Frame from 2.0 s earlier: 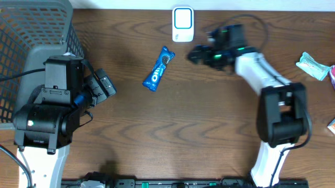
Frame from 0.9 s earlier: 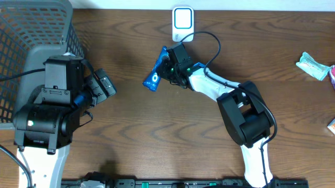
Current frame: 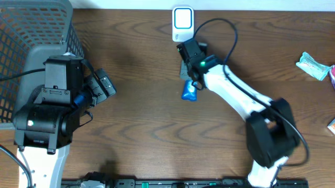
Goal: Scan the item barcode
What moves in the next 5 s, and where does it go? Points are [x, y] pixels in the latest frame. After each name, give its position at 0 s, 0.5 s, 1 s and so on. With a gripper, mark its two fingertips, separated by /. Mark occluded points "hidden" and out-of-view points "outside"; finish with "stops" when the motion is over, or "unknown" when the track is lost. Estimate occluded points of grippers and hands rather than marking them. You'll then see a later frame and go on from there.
blue Oreo pack: [191, 77] [198, 81] [198, 81] [199, 81] [197, 81] [222, 84] [229, 88] [228, 90] [227, 89] stops
robot's right gripper: [189, 72]/[189, 72] [198, 73]/[215, 74] [202, 76]/[218, 82] [198, 78]/[209, 84] [196, 78]/[198, 79] [217, 85]/[217, 85] [240, 80]/[240, 80] [214, 83]/[223, 81] [206, 66]/[220, 64] [247, 78]/[248, 79] [229, 94]/[229, 94]

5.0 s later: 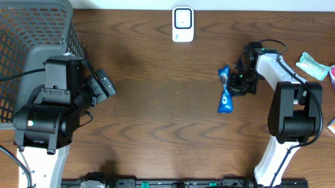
blue Oreo pack: [225, 89] [218, 87] [218, 87] [218, 87] [218, 87] [215, 87] [212, 88] [209, 89] [208, 89] [195, 91] [195, 91]
robot's right gripper: [229, 94]/[229, 94] [216, 82]/[216, 82] [200, 82]/[200, 82] [211, 69]/[212, 69] [231, 83]/[231, 83] [213, 85]/[213, 85] [197, 89]/[197, 89] [209, 74]/[212, 74] [213, 85]/[215, 86] [199, 84]/[200, 84] [195, 89]/[204, 90]

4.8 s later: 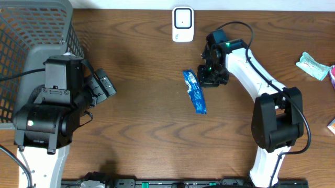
blue Oreo pack: [195, 91] [195, 91] [195, 91] [195, 91] [195, 91] [195, 92] [193, 93] [190, 96] [184, 102] [184, 102] [181, 92]
robot's right gripper: [200, 85]/[202, 85] [191, 94]/[207, 95] [208, 67]/[231, 73] [211, 63]/[224, 65] [201, 93]/[203, 93] [201, 93]/[202, 93] [199, 92]/[199, 92] [186, 102]/[186, 102] [184, 89]/[184, 89] [188, 84]/[188, 84] [178, 74]/[178, 74]

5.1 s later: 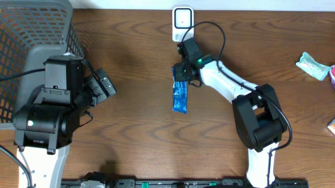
blue Oreo pack: [180, 89] [180, 89] [181, 92] [182, 95] [190, 93] [200, 90] [207, 87] [208, 86] [203, 87] [197, 89] [197, 87]
robot's right gripper: [180, 74]/[180, 74] [191, 85]/[191, 85] [178, 105]/[178, 105] [177, 86]/[200, 83] [182, 92]/[195, 92] [183, 97]/[183, 97] [209, 78]/[209, 78] [216, 82]/[217, 81] [180, 87]/[193, 81] [191, 76]/[205, 72] [190, 88]/[200, 87]

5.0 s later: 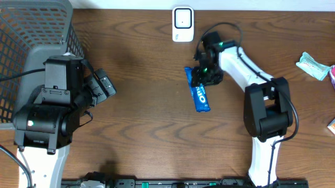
blue Oreo pack: [197, 89] [190, 61] [186, 41] [191, 37] [206, 37] [288, 60] [321, 83] [322, 87] stops
robot's right gripper: [191, 86]/[201, 86] [190, 79]/[190, 79] [182, 29]/[182, 29] [187, 25]/[187, 25] [208, 29]/[208, 29] [306, 52]/[306, 52] [334, 55]/outside [308, 60]/[323, 73] [288, 60]/[308, 73] [238, 108]/[259, 122] [235, 119]/[254, 137]

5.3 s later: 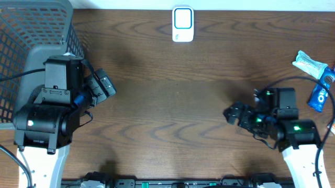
robot's left gripper: [78, 93]/[107, 79] [78, 93]/[107, 79] [78, 93]/[107, 79] [78, 93]/[107, 79] [78, 93]/[107, 79] [78, 93]/[107, 79] [78, 93]/[107, 79] [78, 93]/[107, 79] [72, 97]/[103, 84] [71, 113]/[101, 101] [89, 106]/[117, 104]
robot's right gripper: [224, 110]/[246, 121] [218, 115]/[241, 109] [230, 108]/[255, 104] [241, 104]/[267, 105] [243, 106]/[271, 106] stops

